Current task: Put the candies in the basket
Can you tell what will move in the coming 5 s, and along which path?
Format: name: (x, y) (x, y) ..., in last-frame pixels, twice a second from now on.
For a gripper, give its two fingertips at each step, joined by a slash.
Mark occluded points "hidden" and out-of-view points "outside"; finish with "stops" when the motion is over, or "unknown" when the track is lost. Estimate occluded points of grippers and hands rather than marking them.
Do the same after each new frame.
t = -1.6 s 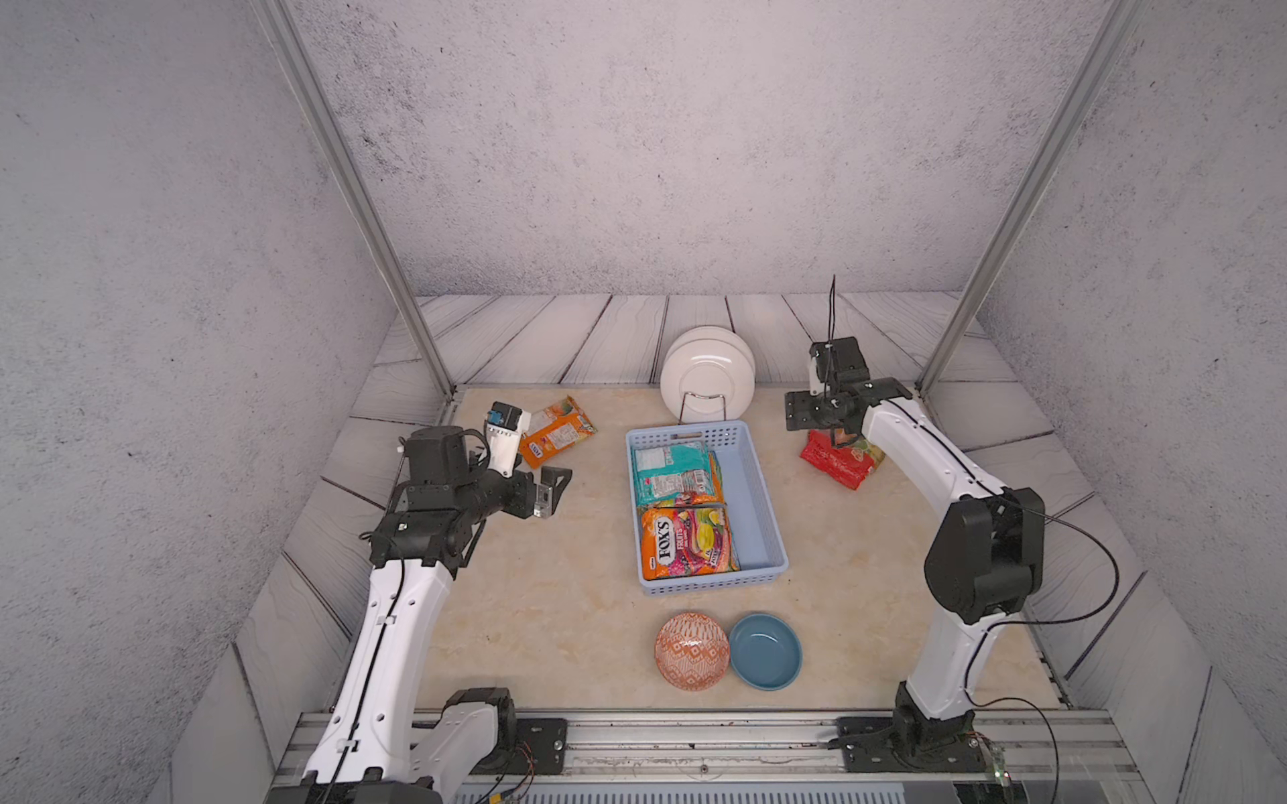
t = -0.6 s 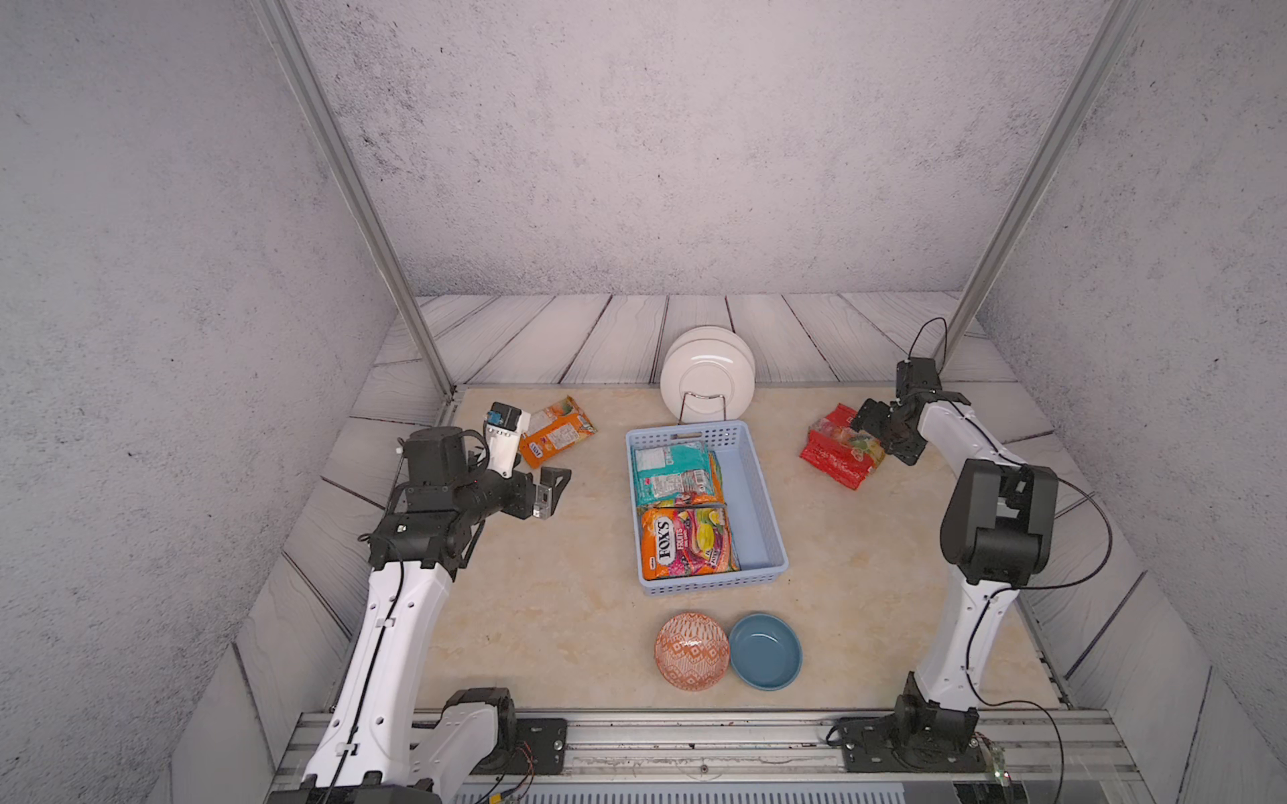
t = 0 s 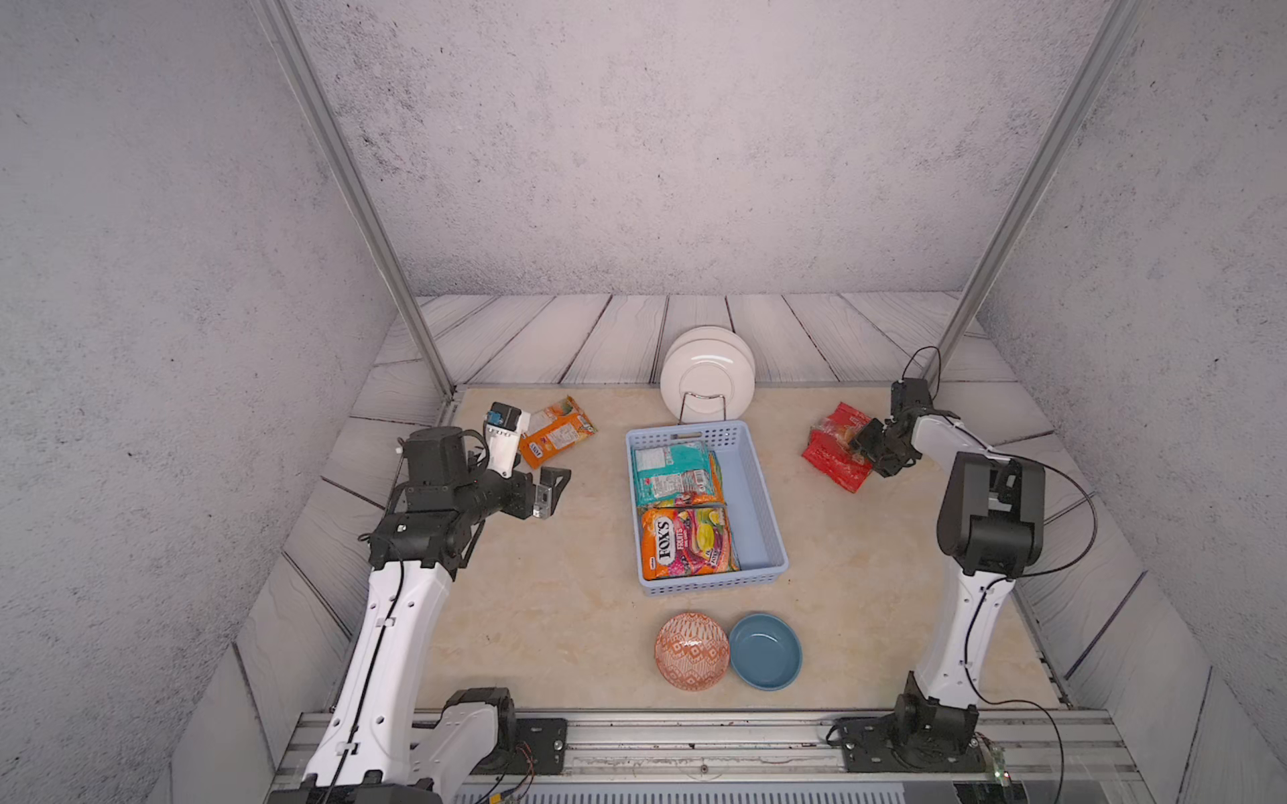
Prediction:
red candy bag: (843, 446) (827, 441) (812, 435) (773, 433) (707, 438) (677, 447) (672, 458) (674, 458) stops
robot's left gripper: (519, 458)/(568, 473) (519, 458)/(569, 473) (520, 457)/(569, 473) (519, 457)/(568, 473) (521, 458)/(570, 474) (523, 457)/(572, 475) (528, 459)/(577, 478) (555, 444)/(600, 472) (620, 447)/(652, 490) (661, 451)/(683, 498) (662, 448)/(680, 495)
robot's right gripper: (849, 447)/(868, 464) (856, 453)/(858, 455) (848, 450)/(849, 453) (788, 444)/(789, 447) (722, 440)/(723, 443) (690, 446)/(693, 457) (678, 445)/(687, 470) (699, 446)/(717, 469) (716, 418)/(746, 430) (705, 431)/(726, 435) (711, 437)/(712, 437)

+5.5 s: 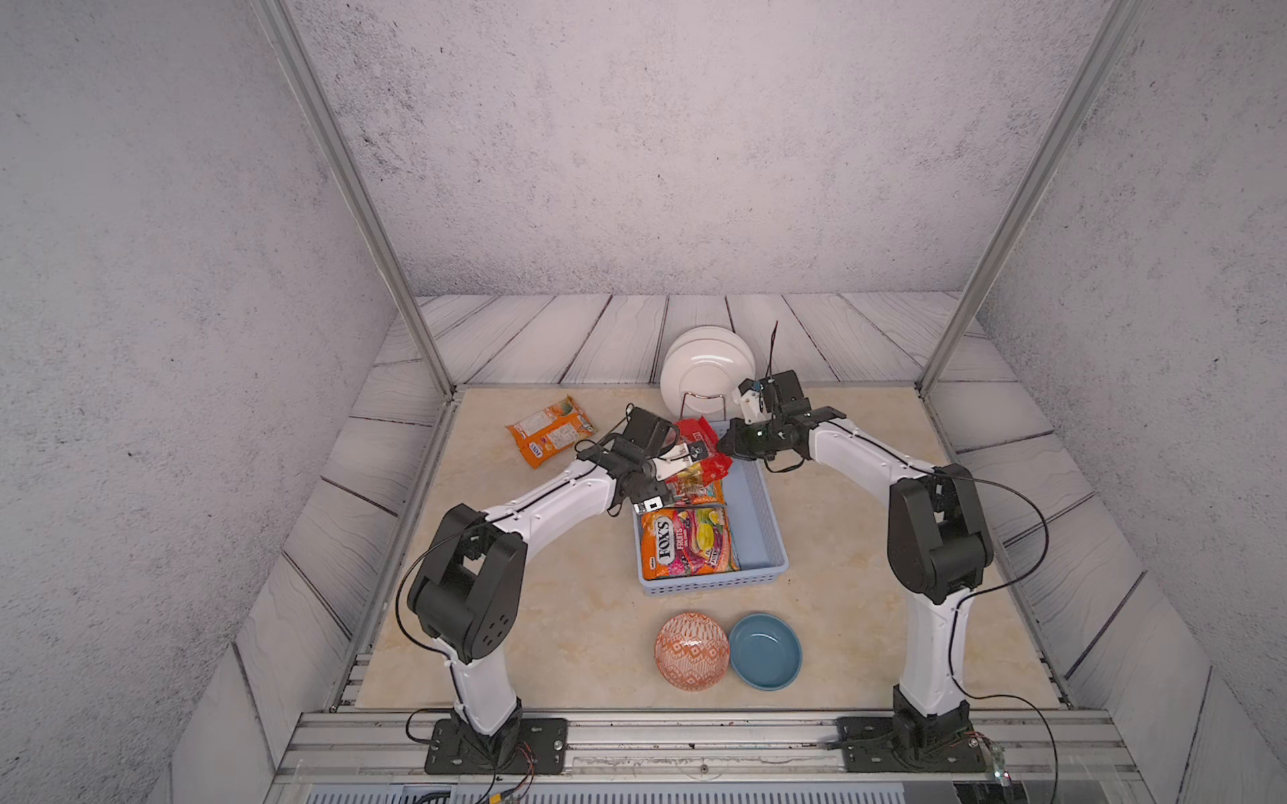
robot's left gripper: (643, 444)/(659, 490) (637, 439)/(654, 487) (613, 430)/(635, 479) (565, 424)/(592, 467) (551, 424)/(576, 461) (548, 416)/(571, 449) (544, 428)/(565, 458) (549, 438)/(562, 458) (553, 446)/(557, 452) stops
robot's right gripper: (717, 447)/(718, 447) (717, 456)/(717, 456) (723, 433)/(738, 435) (769, 449)/(803, 446) (807, 493)/(858, 481) (824, 506)/(882, 493) stops

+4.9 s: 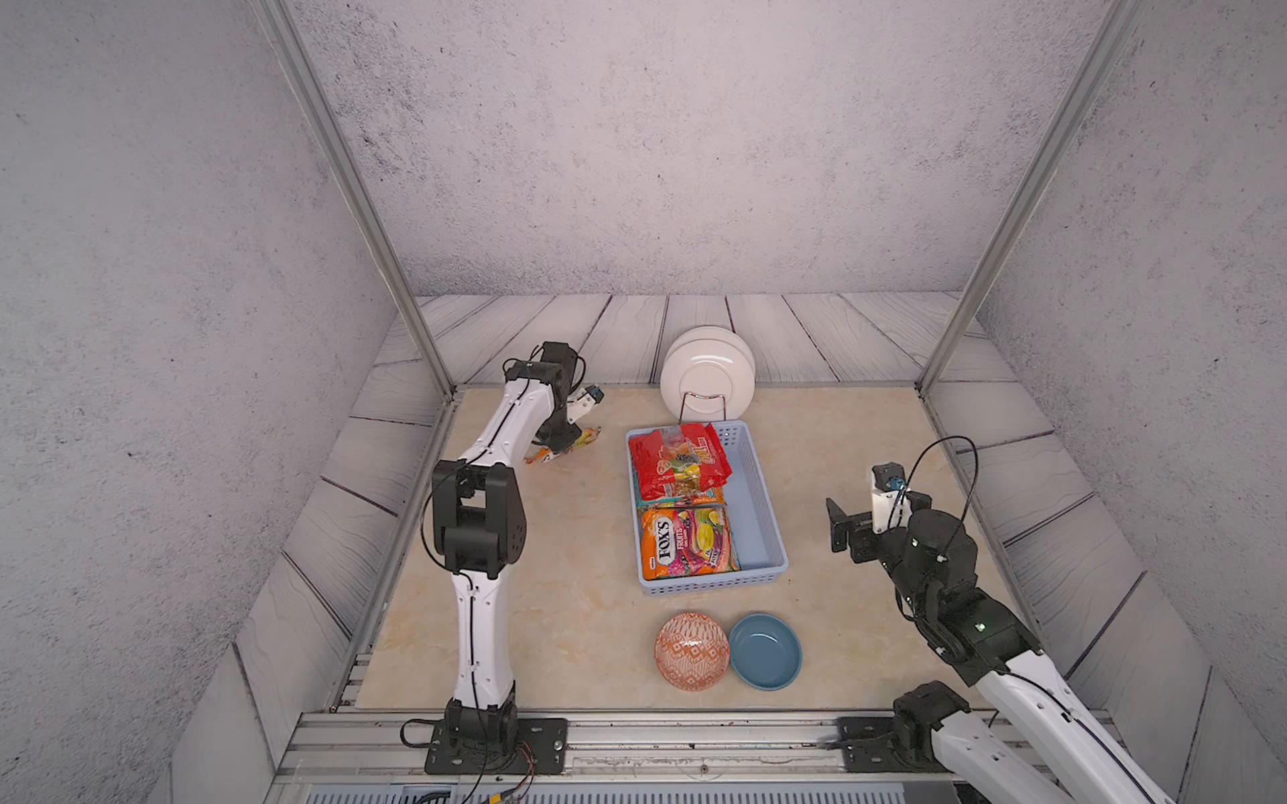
orange candy bag: (557, 436) (577, 446) (621, 466) (673, 494) (680, 503) (683, 520) (690, 542) stops
robot's left gripper: (553, 441)/(555, 444) (554, 440)/(557, 443) (603, 458)/(605, 462) (660, 494)/(662, 497) (668, 495)/(671, 499) (673, 524)/(675, 527) (679, 529)/(689, 553) (681, 519)/(694, 547) (643, 475)/(671, 517) (537, 443)/(586, 471) (492, 470)/(546, 475)

